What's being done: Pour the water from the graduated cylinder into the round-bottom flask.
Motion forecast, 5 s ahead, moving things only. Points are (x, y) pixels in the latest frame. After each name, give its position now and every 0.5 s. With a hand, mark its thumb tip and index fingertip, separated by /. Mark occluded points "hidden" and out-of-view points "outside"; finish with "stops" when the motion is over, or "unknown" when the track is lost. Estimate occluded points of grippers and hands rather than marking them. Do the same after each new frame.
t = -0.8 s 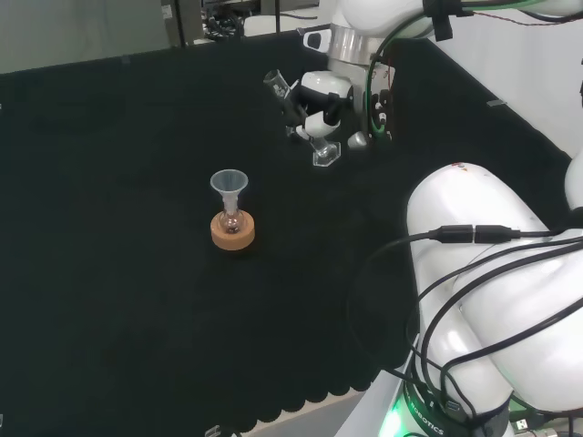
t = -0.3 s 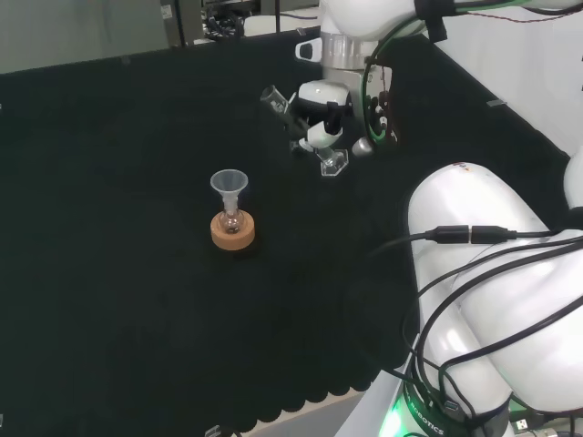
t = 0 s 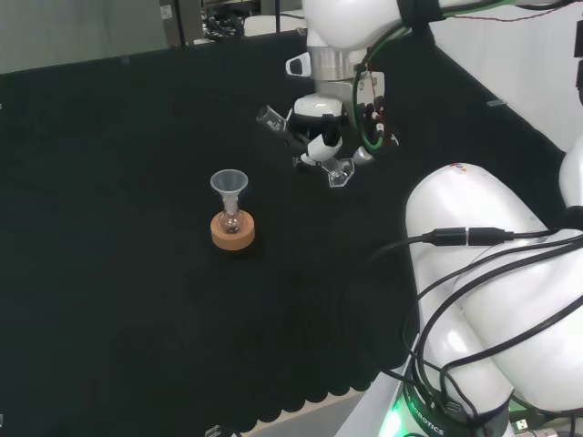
clear glass graduated cylinder: (302, 143) (305, 159) (302, 165) (297, 168) (292, 167) stops
white and black robot hand: (296, 161)/(302, 167) (302, 178)/(309, 178) (299, 184)/(307, 183) (295, 188)/(303, 186) (290, 187)/(299, 185) stops

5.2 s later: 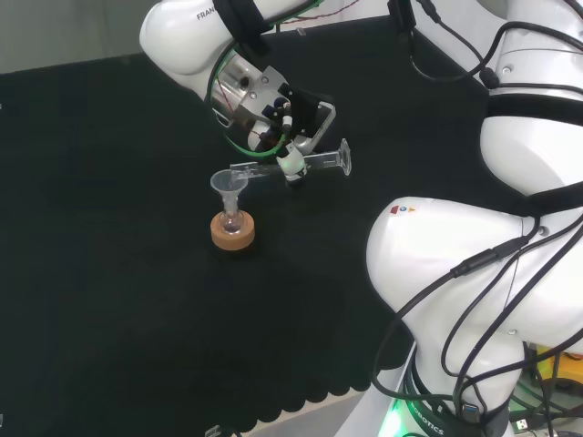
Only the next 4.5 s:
clear glass graduated cylinder: (289, 165) (289, 164) (288, 163) (287, 162) (288, 161) (288, 158) (286, 157) (289, 150) (291, 143) (292, 138)
white and black robot hand: (291, 184)/(297, 181) (291, 183)/(297, 180) (290, 182)/(296, 179) (289, 181)/(296, 178) (290, 179)/(297, 176) (289, 178)/(296, 175) (288, 176)/(294, 173) (287, 169)/(295, 167) (287, 162)/(295, 160) (287, 157)/(295, 157)

